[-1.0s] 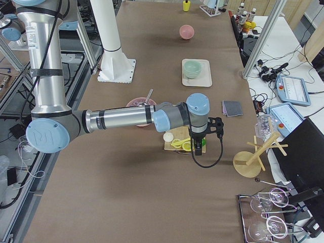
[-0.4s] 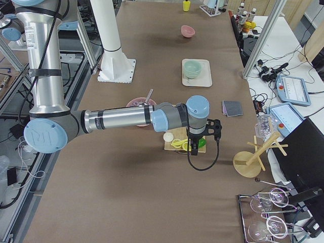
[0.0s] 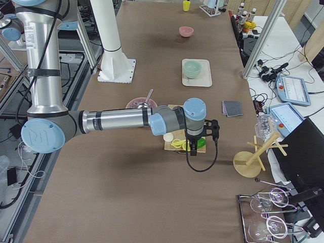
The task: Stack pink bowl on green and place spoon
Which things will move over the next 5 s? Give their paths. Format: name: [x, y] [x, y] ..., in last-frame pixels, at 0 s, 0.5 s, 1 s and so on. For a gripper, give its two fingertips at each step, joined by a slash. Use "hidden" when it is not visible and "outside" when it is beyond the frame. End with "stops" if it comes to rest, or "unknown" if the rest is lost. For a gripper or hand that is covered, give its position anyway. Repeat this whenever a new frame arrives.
small pink bowl: [186, 32] [186, 32] [186, 32] [186, 32] [186, 33] [186, 33] [188, 34] [197, 36] [200, 42] [197, 53] [194, 61]
robot's left gripper: outside outside/[188, 1] [189, 6]/[189, 10] [187, 16]/[186, 21] [187, 21]/[185, 25] [186, 26]/[185, 28] [189, 28]/[189, 29] [199, 28]/[199, 28] [198, 40]/[198, 40] [195, 49]/[195, 49] [194, 55]/[194, 55]
robot's right gripper: [193, 136]/[193, 153] [191, 135]/[193, 151] [189, 133]/[191, 149] [188, 132]/[191, 147] [188, 131]/[191, 146] [188, 131]/[190, 146] [193, 129]/[196, 143] [197, 125]/[200, 138] [194, 121]/[196, 133] [193, 118]/[195, 130] [193, 118]/[194, 130]

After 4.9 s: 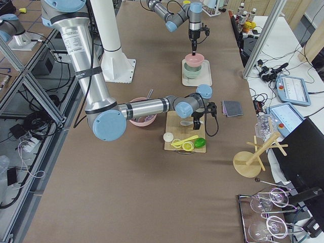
white spoon: [190, 123] [190, 123] [190, 122] [197, 102] [198, 80] [195, 68] stops
robot's left gripper: [194, 54]/[194, 54] [193, 57]/[193, 57] [193, 53]/[193, 58] [193, 44]/[193, 48] [192, 29]/[191, 33] [192, 27]/[190, 31] [192, 27]/[190, 31] [194, 22]/[193, 26] [191, 12]/[189, 17] [186, 6]/[184, 11] [185, 6]/[183, 10]
robot's right gripper: [193, 118]/[195, 129] [192, 119]/[194, 130] [194, 122]/[194, 124] [202, 107]/[202, 109] [204, 78]/[204, 79] [198, 68]/[197, 69] [199, 65]/[197, 70] [205, 77]/[203, 88] [207, 117]/[209, 130] [204, 140]/[209, 155] [203, 142]/[208, 157]

